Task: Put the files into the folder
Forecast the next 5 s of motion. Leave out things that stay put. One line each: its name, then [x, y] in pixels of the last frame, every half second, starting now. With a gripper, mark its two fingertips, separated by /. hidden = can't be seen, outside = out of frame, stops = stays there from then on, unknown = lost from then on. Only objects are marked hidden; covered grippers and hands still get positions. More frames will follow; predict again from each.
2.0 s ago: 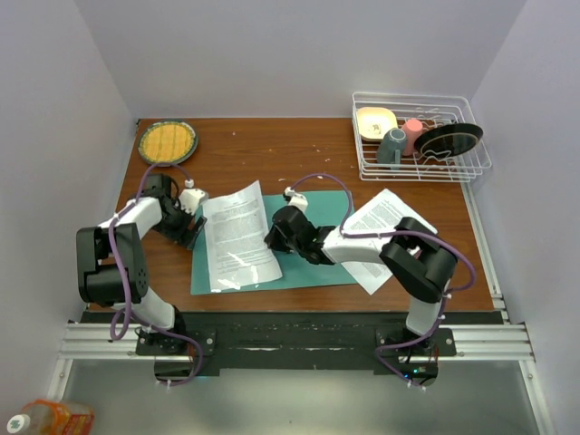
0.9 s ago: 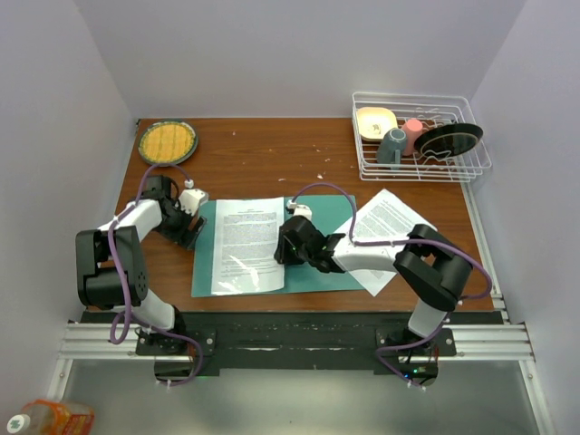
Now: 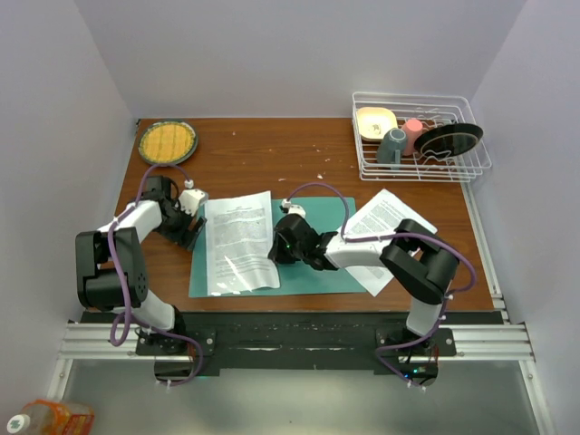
robot's left gripper: [173, 235]/[193, 247] [173, 235]/[193, 247] [173, 235]/[193, 247] [167, 235]/[188, 252] [172, 254]/[188, 276] [177, 245]/[192, 270] [178, 244]/[193, 268] [178, 243]/[193, 267] [178, 243]/[193, 267] [179, 241]/[195, 263] [206, 207]/[223, 227]
robot's right gripper: [269, 255]/[269, 255] [268, 242]/[268, 242] [275, 250]/[275, 250] [273, 252]/[273, 252] [275, 255]/[275, 255] [270, 255]/[270, 255] [263, 257]/[263, 257] [261, 258]/[261, 258] [267, 262]/[267, 262] [269, 259]/[281, 259] [286, 247]/[298, 246]

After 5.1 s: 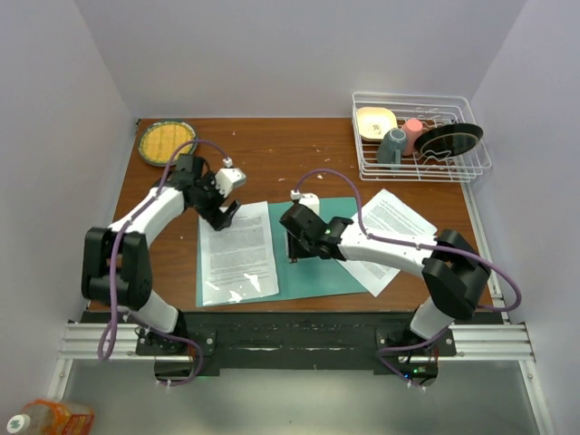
teal folder: [279, 250] [276, 248] [272, 246] [268, 244] [265, 243] [263, 243] [262, 243] [266, 242] stops
printed sheet in glossy sleeve: [237, 253] [233, 252] [229, 250] [225, 249] [222, 249] [220, 250] [218, 251] [225, 235] [227, 227] stops
robot's left gripper: [213, 205]/[230, 224] [253, 197]/[268, 217] [250, 207]/[266, 226] [249, 212]/[265, 231] [243, 224]/[258, 244] [251, 212]/[268, 230] [245, 210]/[262, 229] [255, 206]/[272, 224] [248, 213]/[264, 232] [256, 216]/[266, 229] [266, 236]/[266, 237]
robot's right gripper: [292, 250]/[304, 248] [313, 265]/[313, 265] [296, 256]/[296, 256] [287, 252]/[287, 252] [281, 249]/[281, 249] [281, 249]/[281, 249] [282, 248]/[282, 248] [282, 249]/[282, 249] [279, 246]/[283, 247] [287, 245]/[287, 245] [285, 243]/[286, 243]

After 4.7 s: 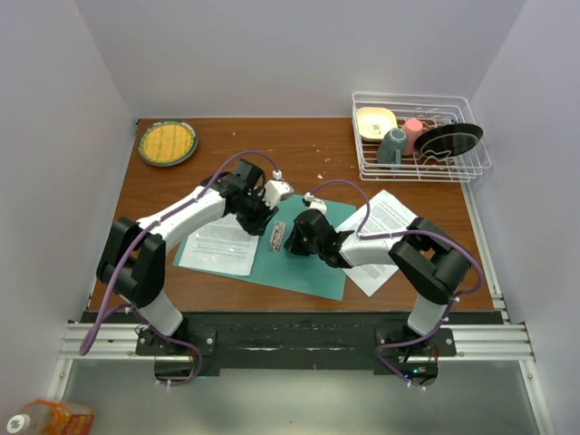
printed sheet in glossy sleeve: [227, 227] [227, 227] [227, 227] [224, 230] [223, 230] [223, 230] [223, 230] [223, 230] [223, 231] [221, 245] [225, 260]
robot's left gripper: [260, 229]/[263, 234] [267, 237]/[268, 238] [268, 242]/[269, 243] [268, 245]/[269, 245] [268, 246]/[268, 246] [271, 243]/[271, 243] [271, 244]/[272, 245] [271, 244]/[272, 246] [271, 245]/[272, 246] [273, 246]/[274, 246] [280, 248]/[281, 248]

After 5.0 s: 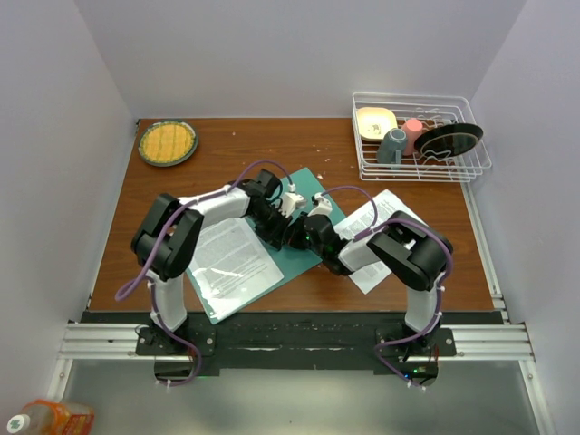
printed sheet in glossy sleeve: [226, 261] [219, 249] stops
robot's left gripper: [280, 248]/[281, 248] [276, 201]/[280, 205] [241, 211]/[245, 214] [239, 221]/[242, 223] [241, 219]/[244, 222] [240, 221]/[243, 223] [240, 221]/[243, 223] [239, 222]/[241, 224] [249, 177]/[252, 179] [249, 184]/[251, 186] [309, 164]/[311, 166]
robot's right gripper: [282, 234]/[282, 234] [279, 237]/[279, 237] [280, 239]/[280, 239] [287, 246]/[287, 246] [291, 252]/[291, 252] [270, 259]/[270, 259] [261, 229]/[261, 229] [261, 222]/[262, 222] [262, 214]/[274, 212] [291, 256]/[306, 251] [355, 256]/[380, 269]

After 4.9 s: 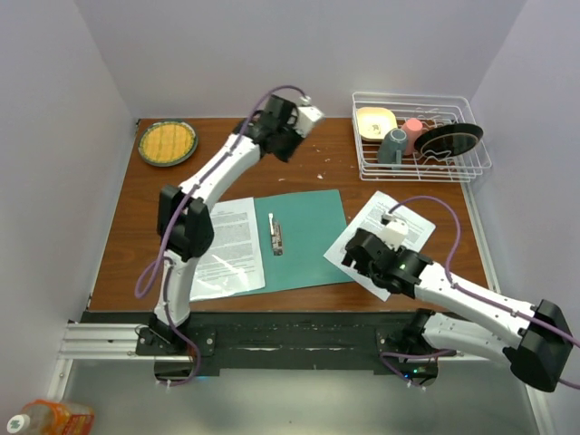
teal folder: [266, 243] [266, 243] [264, 244] [261, 244] [260, 243] [258, 236] [246, 229] [240, 228] stops
printed sheet in glossy sleeve: [224, 248] [224, 248] [220, 248] [217, 249] [217, 248] [216, 242] [204, 232] [197, 229] stops
plain printed paper sheet: [381, 244] [381, 244] [381, 244] [381, 244] [377, 241] [368, 233] [350, 223] [328, 226] [321, 228] stops
robot's left gripper: [291, 154]/[294, 157] [342, 225]/[344, 227] [333, 225]/[334, 227] [292, 216]/[293, 218] [282, 227]/[283, 230] [286, 218]/[287, 221] [276, 213]/[277, 215] [284, 218]/[285, 220] [289, 225]/[290, 227] [288, 232]/[290, 234] [289, 232]/[290, 233]
robot's right gripper: [349, 255]/[374, 265] [377, 262]/[400, 280] [379, 264]/[402, 283] [374, 262]/[397, 279] [366, 259]/[390, 274] [353, 249]/[380, 261] [333, 241]/[361, 248] [320, 247]/[348, 249] [314, 247]/[342, 248] [328, 232]/[354, 240] [334, 232]/[353, 245]

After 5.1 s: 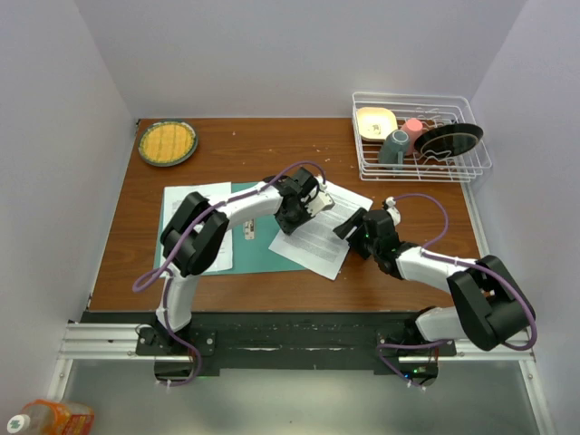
teal folder: [240, 227] [240, 227] [240, 227] [240, 227] [244, 232] [247, 237] stops
printed sheet in glossy sleeve: [197, 229] [197, 229] [197, 229] [197, 229] [201, 233] [205, 237] stops
plain printed paper sheet: [321, 228] [321, 227] [321, 225] [308, 214] [302, 220] [296, 226] [292, 234] [294, 242] [292, 243] [294, 239] [293, 237]
robot's left gripper: [289, 232]/[290, 233] [289, 232]/[290, 233] [233, 173]/[239, 178] [222, 197]/[227, 201] [230, 208]/[234, 211] [234, 210]/[238, 213] stops
robot's right gripper: [334, 231]/[348, 243] [343, 247]/[343, 247] [344, 241]/[344, 241] [331, 226]/[331, 226] [317, 225]/[317, 225] [317, 228]/[317, 228] [322, 240]/[322, 240] [323, 247]/[323, 247] [322, 250]/[322, 250] [323, 246]/[323, 246] [323, 244]/[323, 244]

